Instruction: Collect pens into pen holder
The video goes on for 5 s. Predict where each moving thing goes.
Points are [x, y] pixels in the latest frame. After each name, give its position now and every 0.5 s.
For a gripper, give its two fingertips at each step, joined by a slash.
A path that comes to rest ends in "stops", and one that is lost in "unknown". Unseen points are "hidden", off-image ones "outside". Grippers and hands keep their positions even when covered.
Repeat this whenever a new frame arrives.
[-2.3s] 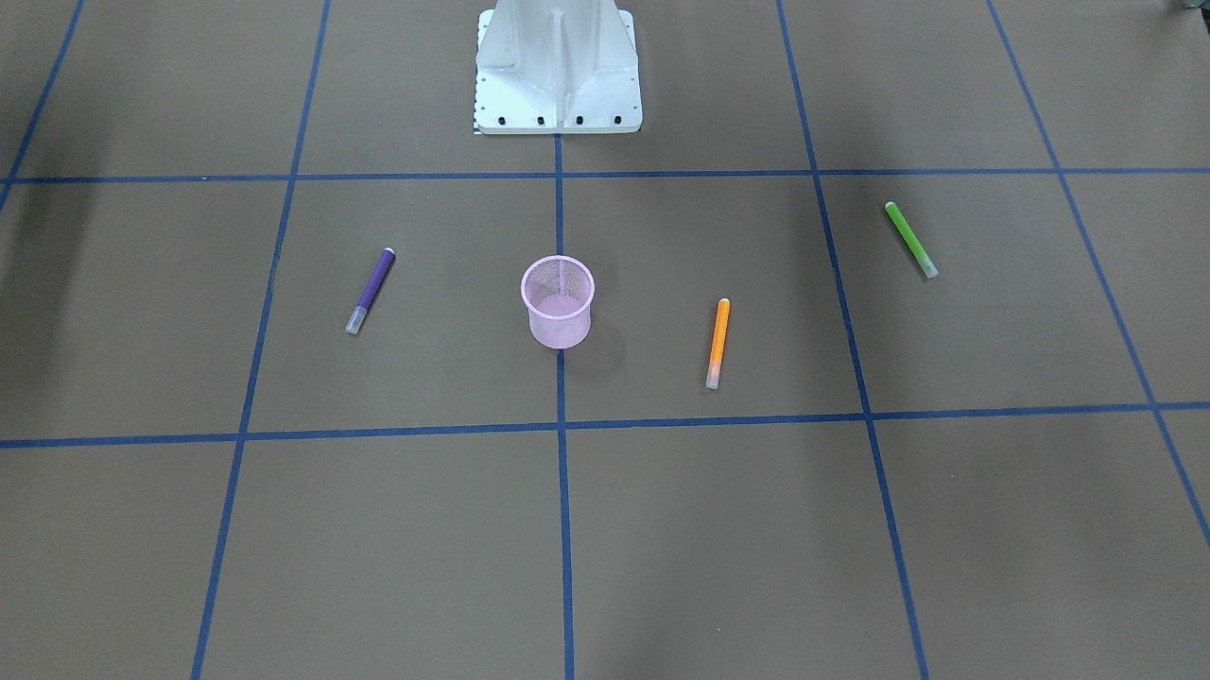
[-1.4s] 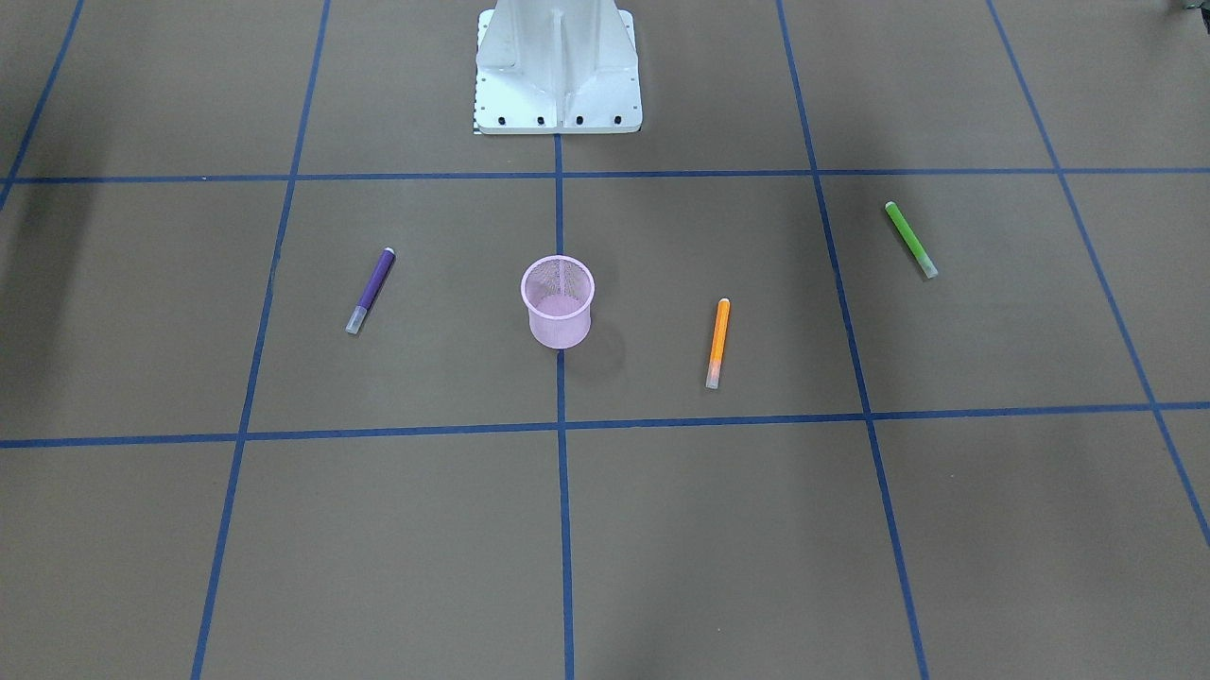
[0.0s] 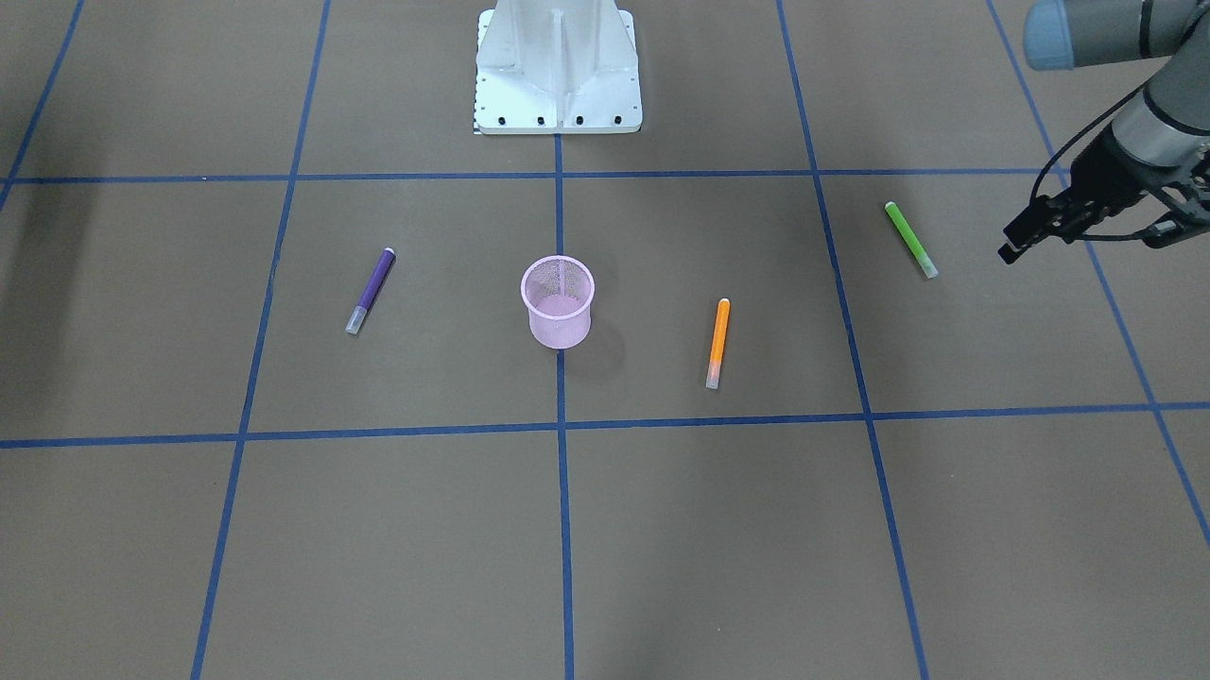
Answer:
robot's left gripper: [1063, 242]/[1007, 260] [985, 232]/[934, 250] [954, 234]/[903, 251] [945, 243]/[901, 257] [940, 249]/[904, 259] [937, 251]/[906, 259] [935, 252]/[908, 260] [934, 255]/[909, 262] stops

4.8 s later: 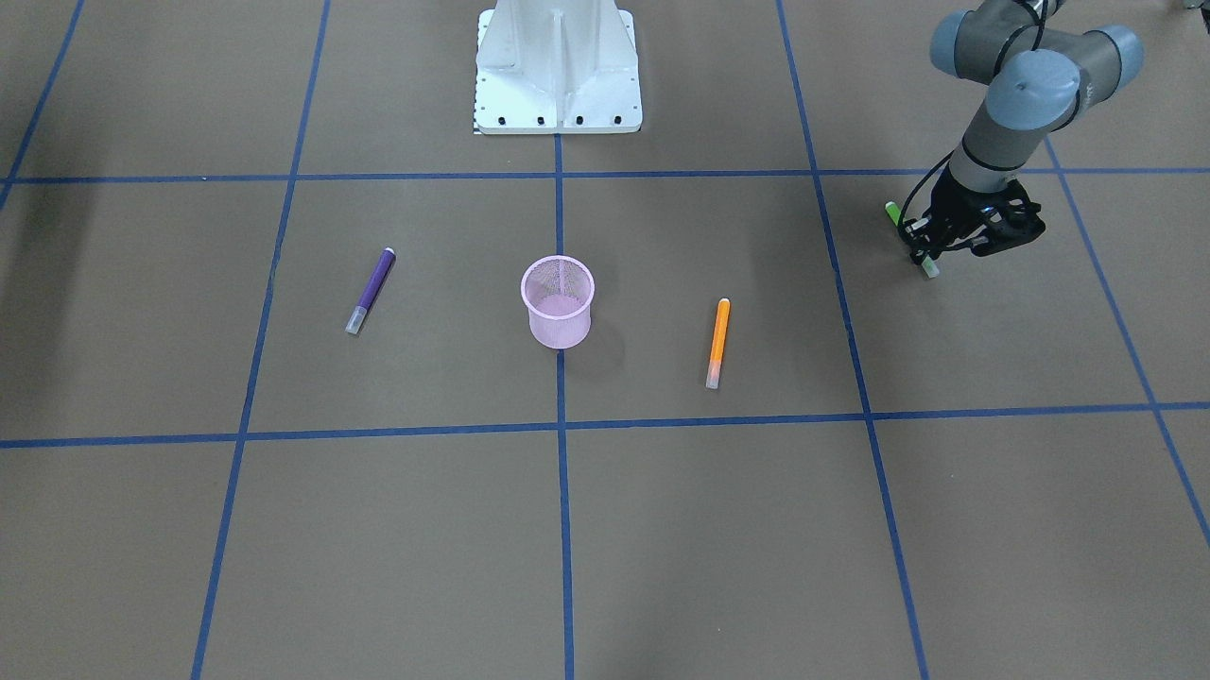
green pen: [911, 240] [911, 235] [900, 242] [884, 255] [847, 287] [788, 321] [777, 333] [769, 344] [761, 355] stops
robot's left gripper: [929, 258]/[913, 263] [925, 257]/[915, 260] [924, 251]/[914, 253] [892, 279]/[879, 276] [859, 305]/[843, 300] [802, 337]/[785, 331] [776, 364]/[760, 358] [772, 374]/[756, 368] stops

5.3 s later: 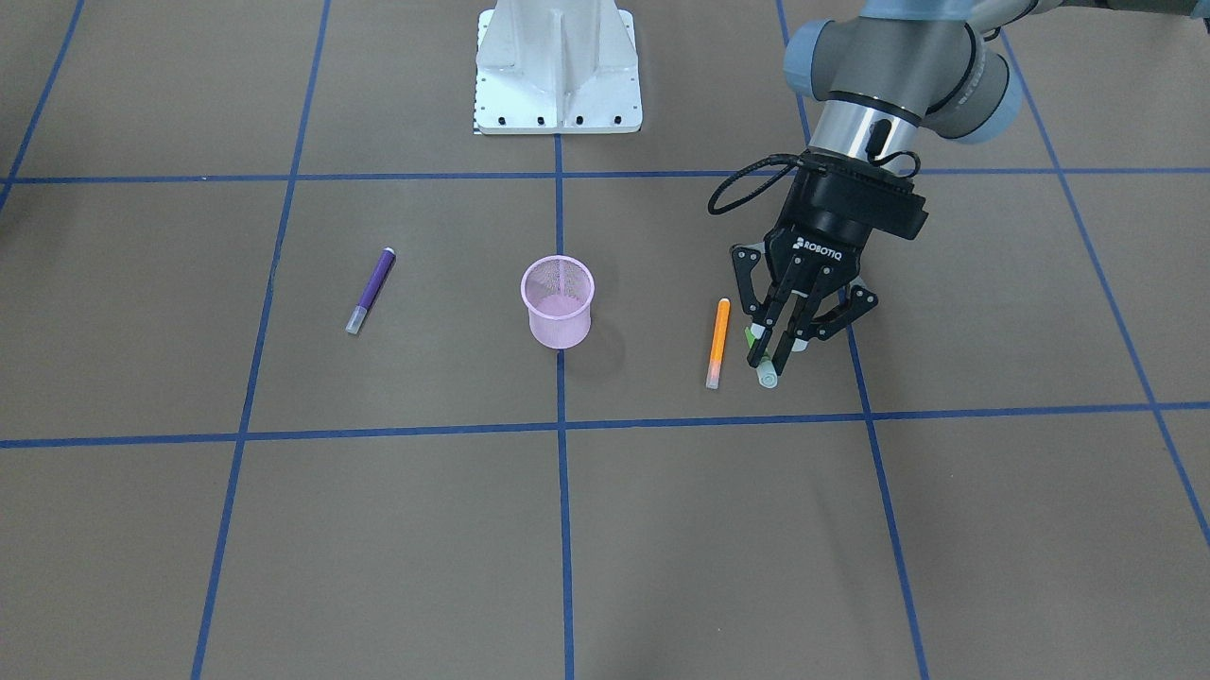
green pen: [760, 357] [760, 357] [760, 357] [760, 357] [760, 357] [749, 353] [730, 345] [670, 318] [609, 291] [577, 283] [567, 290]
robot's left gripper: [771, 373]/[755, 367] [771, 372]/[755, 367] [772, 373]/[756, 367] [770, 373]/[754, 367] [770, 373]/[754, 368] [770, 373]/[754, 368] [738, 361]/[722, 356] [649, 317]/[634, 311] [605, 292]/[592, 286] [573, 284]/[560, 278] [570, 296]/[557, 291]

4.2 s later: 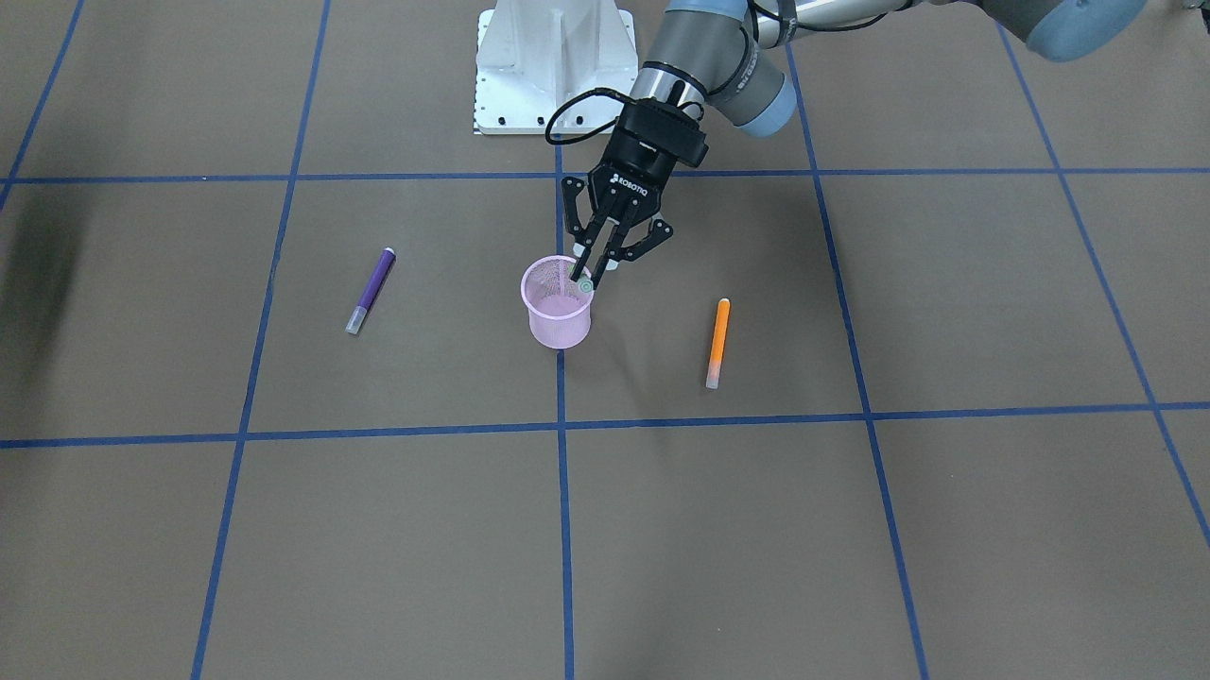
green pen: [582, 280] [572, 286] [564, 293] [558, 300] stops
robot's left gripper: [587, 289]/[574, 283] [572, 288]/[559, 282] [565, 298]/[552, 292] [581, 295]/[520, 267] [572, 289]/[500, 252] [617, 328]/[543, 297] [699, 342]/[626, 321] [733, 355]/[665, 342] [751, 372]/[686, 359] [753, 375]/[692, 364] [737, 365]/[684, 355]
robot's right gripper: outside outside outside outside outside outside outside [151, 385]/[136, 398] [258, 362]/[244, 374] [291, 356]/[278, 368] [297, 356]/[283, 368]

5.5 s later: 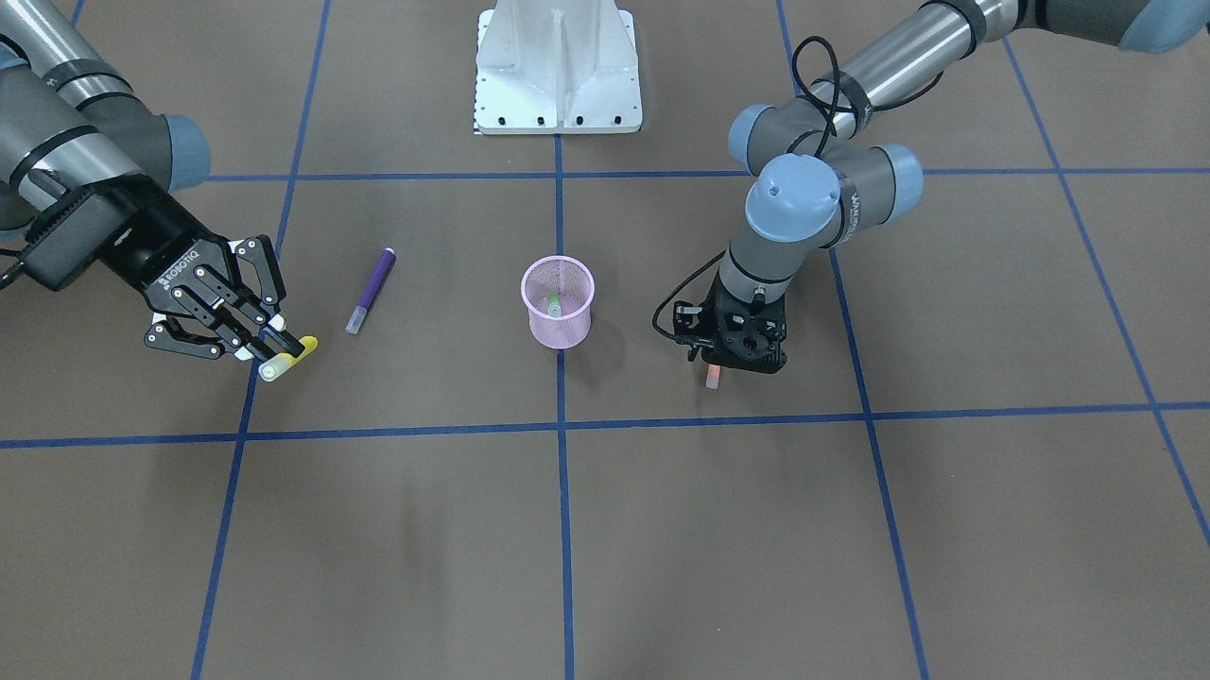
yellow pen: [289, 357] [292, 357] [293, 357] [294, 357] [301, 355] [336, 342] [464, 287] [563, 250] [570, 275] [566, 291] [562, 302]
robot's left gripper: [729, 364]/[689, 357] [727, 363]/[694, 357] [728, 363]/[696, 358] [723, 363]/[704, 360] [714, 356]/[703, 354] [719, 350]/[706, 347] [736, 360]/[723, 356] stops
robot's right gripper: [298, 355]/[285, 368] [301, 355]/[288, 367] [303, 355]/[290, 367] [304, 355]/[291, 368] [305, 355]/[292, 367] [346, 338]/[333, 351] [514, 264]/[503, 277] [576, 246]/[566, 257] [582, 273]/[572, 283] [580, 279]/[565, 294] [592, 249]/[539, 302]

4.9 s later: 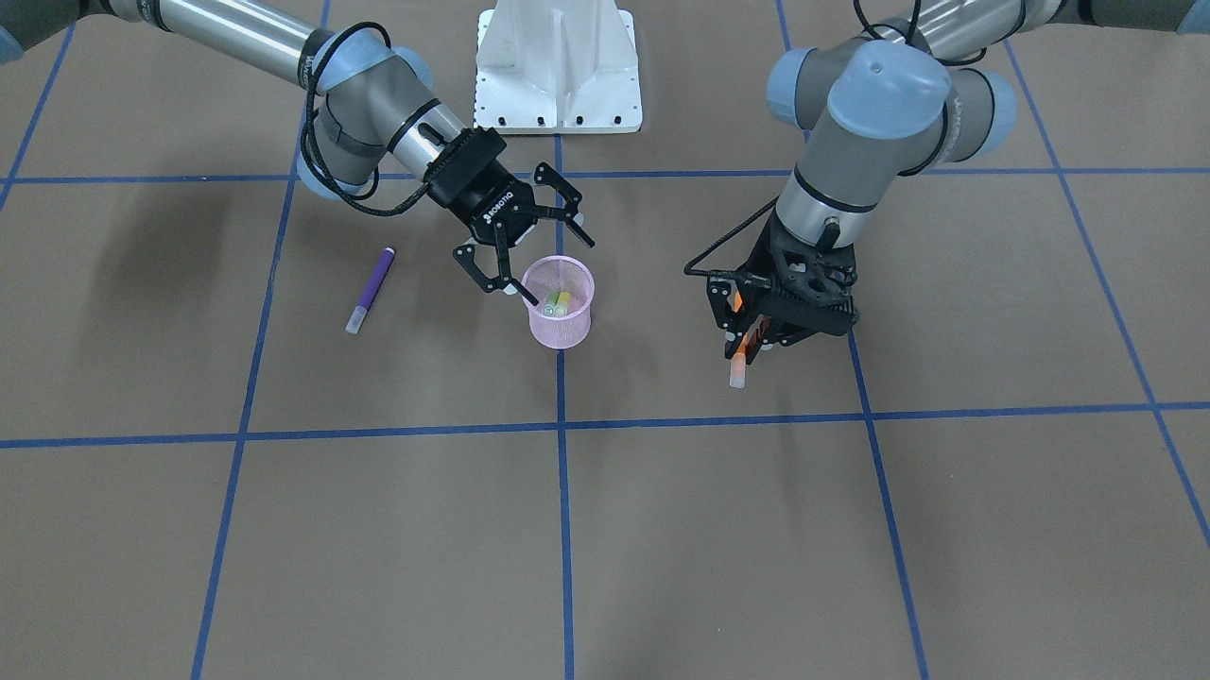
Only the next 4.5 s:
orange pen: [737, 336] [710, 318] [682, 300] [648, 292] [605, 294] [577, 295] [569, 297] stops
robot's left gripper: [743, 359]/[729, 355] [743, 347]/[728, 341] [709, 330]/[695, 323] [641, 292]/[627, 283] [598, 305]/[585, 296] [583, 308]/[571, 300] [578, 314]/[566, 306] [598, 319]/[547, 282] [578, 295]/[515, 244] [636, 326]/[562, 284]
robot's right gripper: [592, 251]/[541, 303] [570, 247]/[502, 291] [463, 279]/[387, 300] [394, 303]/[317, 305] [370, 310]/[297, 302] [367, 314]/[295, 304] [367, 313]/[295, 303] [364, 314]/[292, 304] [362, 314]/[292, 303] [380, 310]/[313, 297]

